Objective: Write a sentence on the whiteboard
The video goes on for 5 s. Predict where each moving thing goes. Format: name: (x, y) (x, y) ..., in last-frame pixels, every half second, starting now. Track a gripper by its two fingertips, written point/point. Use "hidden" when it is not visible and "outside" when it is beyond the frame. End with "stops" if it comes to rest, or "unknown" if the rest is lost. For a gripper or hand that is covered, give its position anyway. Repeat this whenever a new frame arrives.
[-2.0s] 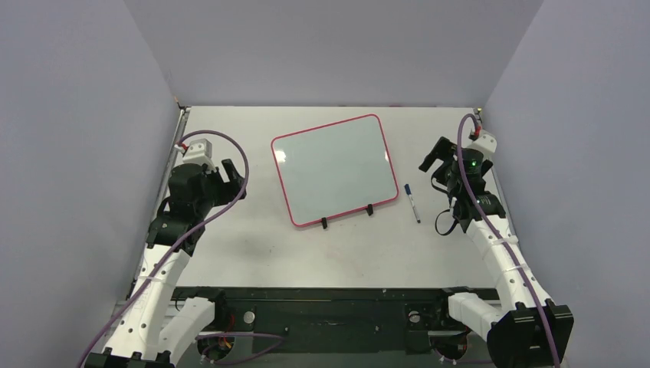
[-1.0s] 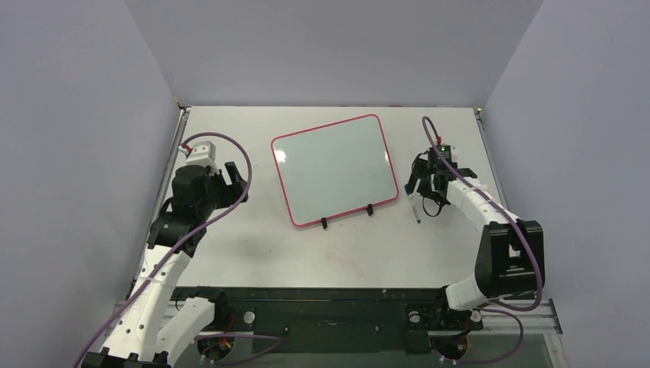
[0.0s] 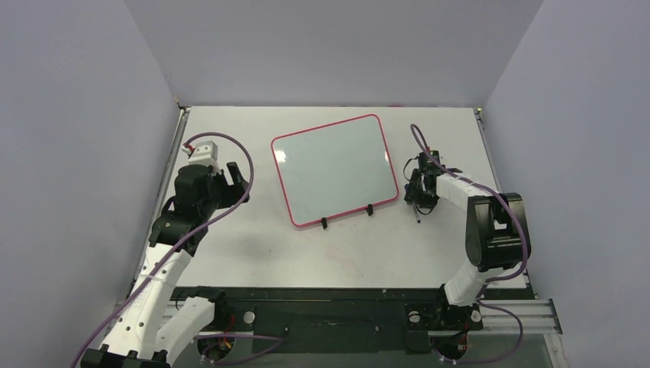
white marker pen: (413, 205) (413, 205) (410, 201) (396, 189) (360, 192) (349, 194) (345, 195) (341, 198) stops
blue marker cap: hidden hidden hidden hidden (338, 174) (335, 175) (331, 176) (327, 181) (325, 184) hidden hidden
robot's left gripper: (220, 188)/(247, 183) (220, 188)/(247, 184) (229, 188)/(254, 185) (262, 188)/(281, 190) (300, 180)/(315, 185) (316, 180)/(330, 183) (314, 179)/(328, 182) (319, 173)/(331, 174) (322, 174)/(330, 175) (323, 181)/(329, 181) (326, 182)/(329, 183)
robot's right gripper: (409, 202)/(419, 205) (414, 202)/(416, 203) (418, 198)/(420, 198) (393, 179)/(395, 179) (351, 188)/(353, 186) (339, 198)/(341, 196) (340, 193)/(342, 191) (336, 198)/(338, 196) stops

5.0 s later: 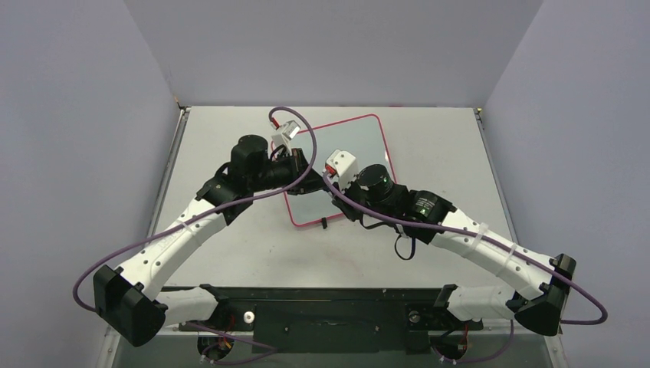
white marker pen: (336, 196) (323, 177) (324, 153) stops
blue marker cap: hidden (305, 165) (301, 144) (300, 136) (304, 140) stops
robot's left gripper: (326, 182)/(329, 183) (304, 159)/(306, 158) (300, 136)/(301, 136) (299, 128)/(299, 129) (305, 132)/(305, 133) stops
robot's right gripper: (333, 201)/(336, 197) (344, 176)/(369, 165) (343, 156)/(348, 147) (339, 154)/(337, 146) (329, 153)/(327, 149) (321, 152)/(320, 149) (319, 152)/(319, 150) stops

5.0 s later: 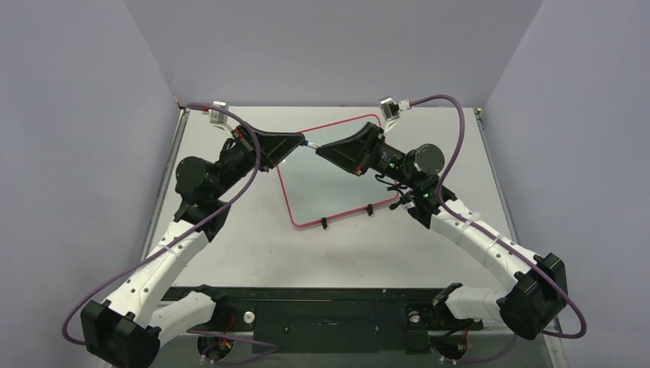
white marker pen: (325, 149) (324, 154) (325, 158) (328, 161) (339, 168) (349, 176) (353, 178) (359, 177) (363, 179) (368, 183) (368, 186)
blue marker cap: (302, 142) (300, 145) (281, 151) (249, 158) (238, 194) (239, 221) stops
robot's left gripper: (302, 134)/(302, 134) (298, 136)/(299, 136) (272, 123)/(272, 122) (238, 139)/(239, 137) (234, 198)/(237, 195) (233, 221)/(238, 216) (227, 216)/(237, 206) (225, 173)/(247, 160) (253, 110)/(277, 108) (289, 122)/(302, 122) (303, 130)/(309, 130)
robot's right gripper: (316, 150)/(316, 149) (315, 152)/(315, 151) (320, 155)/(321, 154) (326, 160)/(327, 159) (336, 170)/(338, 169) (344, 176)/(346, 175) (347, 177)/(350, 176) (353, 176)/(356, 175) (357, 179)/(360, 178) (363, 183)/(366, 182) (362, 185)/(365, 184)

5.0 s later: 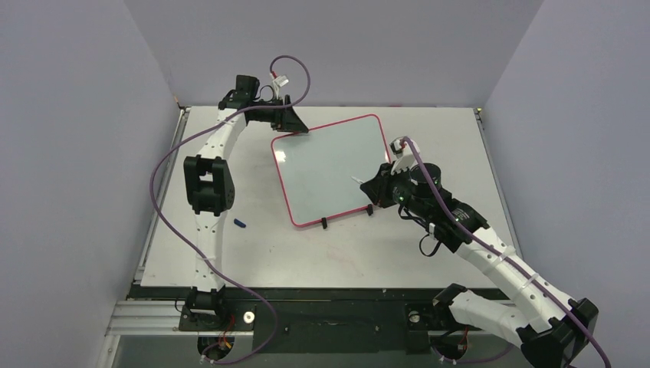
white marker pen: (368, 186) (367, 187) (365, 187) (360, 186) (350, 184) (331, 179) (311, 175) (305, 171) (300, 169) (301, 170) (307, 182)
robot's left gripper: (302, 131)/(308, 130) (310, 131)/(313, 130) (314, 134)/(316, 133) stops
robot's right gripper: (362, 185)/(365, 184) (361, 185)/(364, 184) (360, 187)/(363, 186) (356, 186)/(359, 185) (344, 183)/(347, 182) (321, 176)/(324, 175) (301, 174)/(305, 173) (298, 168)/(302, 167) (294, 163)/(297, 162) (295, 163)/(298, 162) (302, 181)/(305, 180)

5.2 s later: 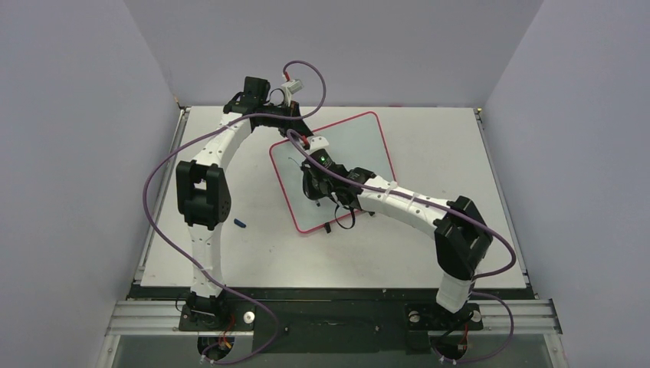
white marker pen: (310, 188) (309, 183) (317, 183) (325, 183) (334, 180) (347, 177) (362, 189) (369, 196) (368, 195) (367, 193) hidden
robot's left gripper: (313, 137)/(314, 138) (313, 137)/(314, 138) (307, 142)/(309, 143) (307, 141)/(311, 144) (303, 126)/(310, 130) (301, 105)/(311, 114) (338, 151)/(343, 176) (355, 165)/(355, 191) (361, 177)/(360, 191) (361, 185)/(361, 189) (365, 183)/(366, 186)
robot's right gripper: (307, 188)/(310, 187) (303, 180)/(306, 179) (311, 183)/(314, 182) (317, 183)/(320, 182) (327, 178)/(330, 177) (341, 176)/(344, 176) (360, 186)/(363, 186) (361, 196)/(363, 195) (359, 194)/(361, 194) (361, 192)/(364, 191) (363, 175)/(373, 174)

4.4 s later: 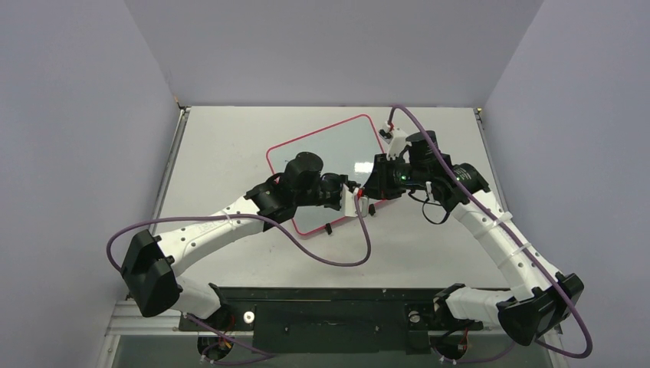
robot's left gripper: (360, 185)/(360, 189) (363, 185)/(364, 189) (369, 176)/(370, 180) (367, 171)/(370, 180) (362, 175)/(364, 178) (363, 173)/(364, 177) (358, 172)/(359, 176) stops
robot's right gripper: (360, 193)/(363, 192) (361, 179)/(372, 177) (366, 172)/(373, 171) (366, 172)/(369, 172) (367, 169)/(370, 169) (362, 173)/(370, 173) (362, 176)/(372, 175) (362, 176)/(372, 175) (359, 177)/(367, 176) stops

